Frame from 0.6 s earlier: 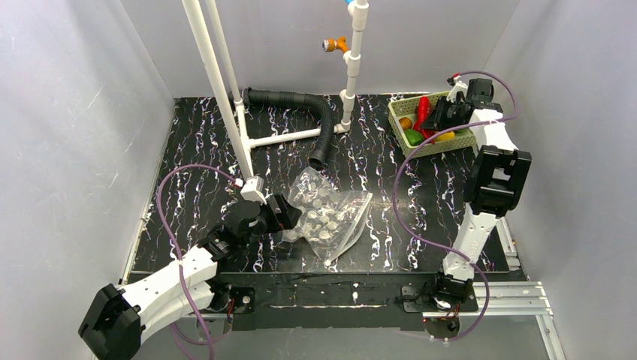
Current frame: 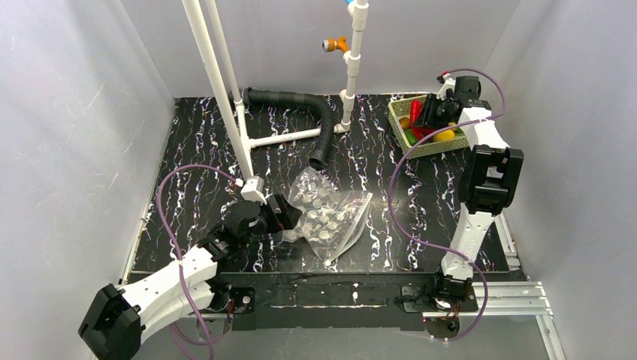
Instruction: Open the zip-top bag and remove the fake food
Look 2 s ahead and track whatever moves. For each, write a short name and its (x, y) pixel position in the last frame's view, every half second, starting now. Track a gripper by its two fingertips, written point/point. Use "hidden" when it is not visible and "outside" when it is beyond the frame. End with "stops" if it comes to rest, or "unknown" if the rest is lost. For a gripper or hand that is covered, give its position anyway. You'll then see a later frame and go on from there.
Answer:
robot's left gripper: (278, 212)/(300, 212) (286, 209)/(306, 210) (284, 205)/(305, 210) (264, 200)/(288, 211) (225, 181)/(257, 187)
robot's right gripper: (413, 124)/(421, 126) (410, 123)/(422, 125) (409, 137)/(422, 133) (402, 173)/(416, 154) (425, 165)/(452, 155)

